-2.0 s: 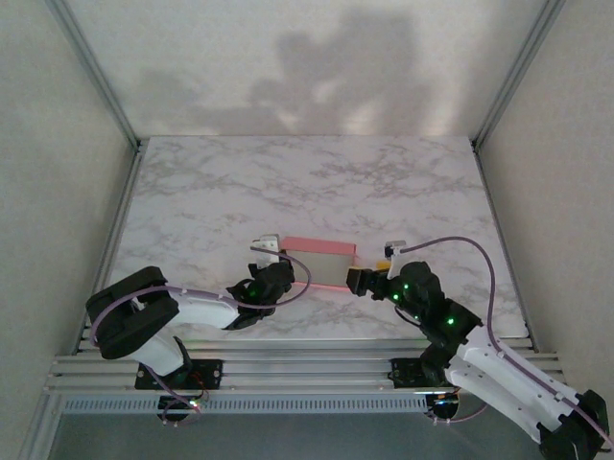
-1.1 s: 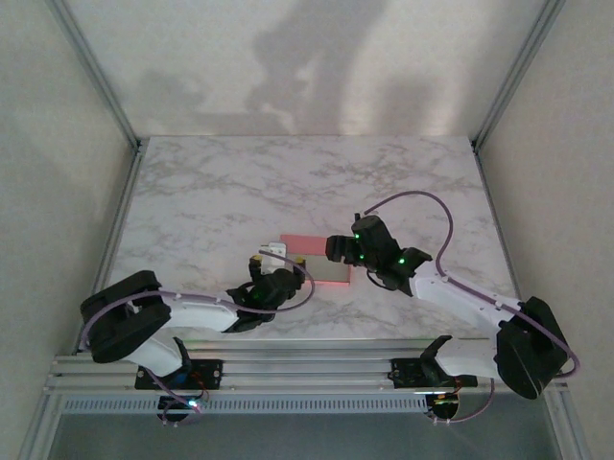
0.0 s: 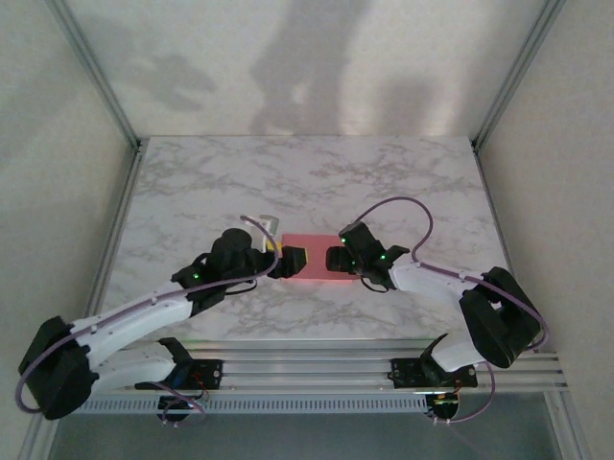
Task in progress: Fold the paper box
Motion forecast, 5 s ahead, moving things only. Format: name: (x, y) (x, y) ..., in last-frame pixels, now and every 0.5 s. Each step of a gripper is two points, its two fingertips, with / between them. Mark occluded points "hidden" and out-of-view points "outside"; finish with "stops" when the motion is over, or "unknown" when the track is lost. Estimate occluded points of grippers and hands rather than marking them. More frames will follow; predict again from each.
robot's left gripper: (281, 245)/(305, 250) (290, 262)/(300, 263) (296, 268)/(303, 268) (297, 269)/(305, 269) (301, 256)/(309, 255) (301, 261)/(309, 261) (300, 264)/(308, 263) (290, 247)/(299, 246) (295, 248)/(303, 247) (298, 252)/(306, 251) (282, 247)/(306, 246)
robot's right gripper: (333, 258)/(359, 260) (337, 259)/(356, 260) (341, 261)/(355, 262) (344, 262)/(359, 263) (340, 256)/(346, 257) (346, 269)/(348, 269) (345, 268)/(347, 268) (343, 255)/(345, 255) (340, 251)/(343, 252) (342, 255)/(344, 256) (340, 252)/(364, 259)

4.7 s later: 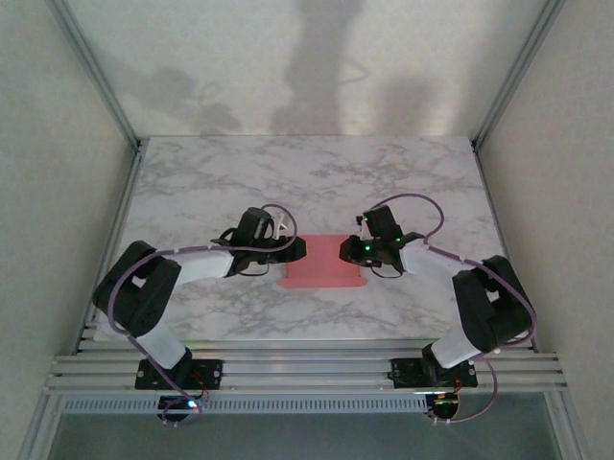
pink paper box: (322, 261) (322, 261) (322, 261) (322, 261) (322, 261) (322, 260) (324, 255) (326, 250) (328, 249) (327, 262) (328, 263)
robot's left gripper: (295, 251)/(306, 249) (278, 255)/(303, 254) (280, 272)/(303, 270) (282, 269)/(306, 268) (285, 265)/(308, 264) (287, 265)/(309, 263) (287, 260)/(309, 259) (289, 248)/(311, 246) (289, 244)/(310, 242) (287, 242)/(308, 238) (282, 263)/(303, 256)
robot's right gripper: (341, 254)/(347, 255) (342, 258)/(369, 266) (337, 264)/(361, 272) (337, 263)/(361, 270) (337, 261)/(361, 268) (336, 260)/(359, 267) (337, 255)/(361, 261) (341, 243)/(365, 252) (343, 236)/(367, 247) (344, 231)/(366, 245) (343, 247)/(366, 256)

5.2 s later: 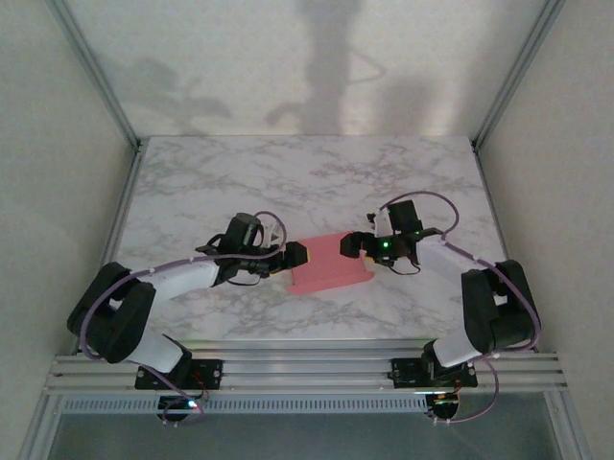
pink paper box: (328, 263) (328, 263) (328, 262) (327, 258) (328, 250) (327, 244) (326, 243) (325, 241) (325, 239) stops
robot's left gripper: (287, 267)/(308, 259) (288, 271)/(309, 262) (290, 270)/(312, 260) (291, 265)/(313, 256) (288, 247)/(309, 238) (288, 244)/(308, 234) (287, 239)/(306, 229) (288, 235)/(307, 225) (287, 233)/(306, 222) (286, 228)/(305, 216) (286, 228)/(305, 216)
robot's right gripper: (341, 250)/(364, 257) (339, 250)/(362, 255) (338, 251)/(361, 256) (339, 251)/(362, 256) (341, 238)/(364, 246) (341, 237)/(363, 248) (341, 230)/(363, 244) (340, 230)/(362, 245) (341, 226)/(362, 242) stops

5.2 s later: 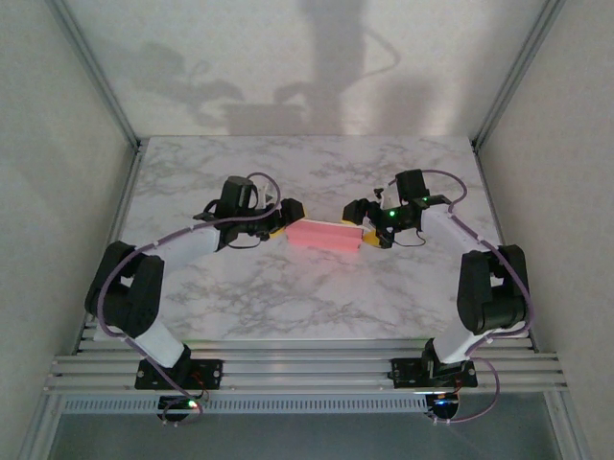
pink paper box: (324, 236) (324, 233) (324, 231) (324, 229) (324, 228) (322, 250) (320, 262) (320, 262) (319, 262) (319, 258) (323, 241)
robot's left gripper: (287, 227)/(306, 215) (287, 224)/(306, 212) (286, 224)/(305, 211) (286, 222)/(305, 208) (286, 220)/(305, 207) (286, 219)/(305, 206) (276, 242)/(297, 232) (280, 259)/(302, 252) (281, 265)/(303, 258) (282, 266)/(303, 258) (286, 237)/(305, 229)
robot's right gripper: (342, 222)/(361, 239) (343, 218)/(362, 236) (343, 216)/(362, 234) (342, 214)/(361, 232) (343, 212)/(362, 230) (343, 212)/(363, 230) (344, 238)/(365, 253) (334, 264)/(357, 276) (332, 263)/(355, 275) (332, 262)/(354, 275) (339, 238)/(361, 252)

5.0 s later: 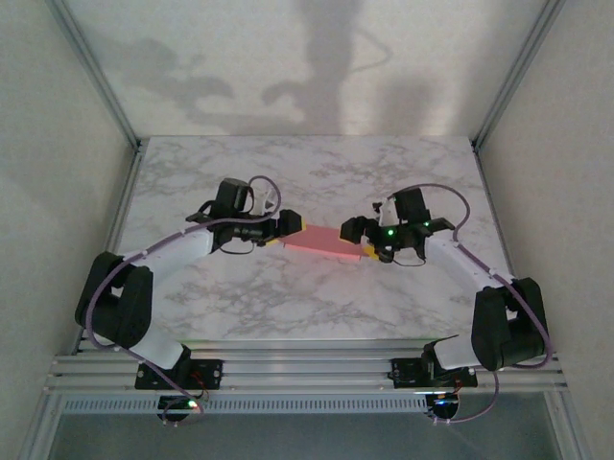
robot's left gripper: (286, 236)/(305, 228) (288, 228)/(306, 219) (288, 228)/(306, 219) (286, 229)/(305, 219) (283, 232)/(303, 224) (272, 212)/(291, 216) (277, 209)/(287, 214) (283, 216)/(291, 220) (285, 219)/(289, 222) (289, 222)/(291, 223) (289, 222)/(292, 224)
robot's right gripper: (339, 238)/(361, 251) (346, 217)/(367, 232) (345, 217)/(365, 233) (345, 220)/(365, 234) (347, 227)/(369, 238) (361, 224)/(382, 224) (363, 218)/(378, 214) (363, 221)/(378, 217) (364, 221)/(379, 218) (367, 221)/(379, 218) (369, 208)/(384, 203)

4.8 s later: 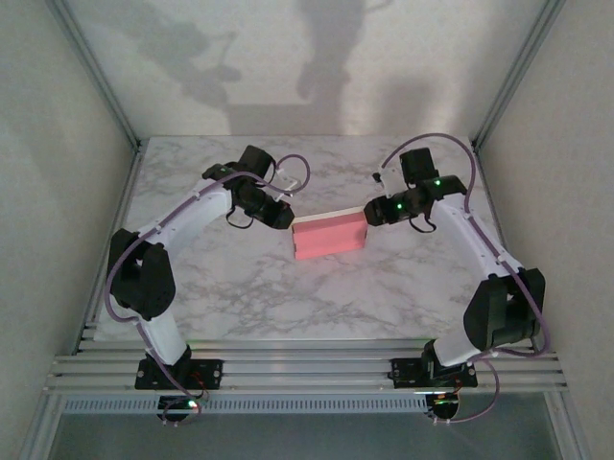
robot's left gripper: (289, 222)/(292, 224) (289, 222)/(292, 224) (290, 222)/(293, 224) (289, 222)/(292, 223) (290, 221)/(292, 222) (290, 217)/(292, 217) (288, 210)/(290, 210) (285, 212)/(288, 211) (285, 213)/(287, 213) (283, 217)/(286, 217) (283, 218)/(285, 218)
robot's right gripper: (369, 216)/(383, 212) (364, 208)/(378, 203) (363, 205)/(373, 202) (364, 206)/(371, 204) (366, 206)/(368, 205) (368, 208)/(368, 208) (366, 214)/(366, 214) (365, 216)/(365, 216) stops

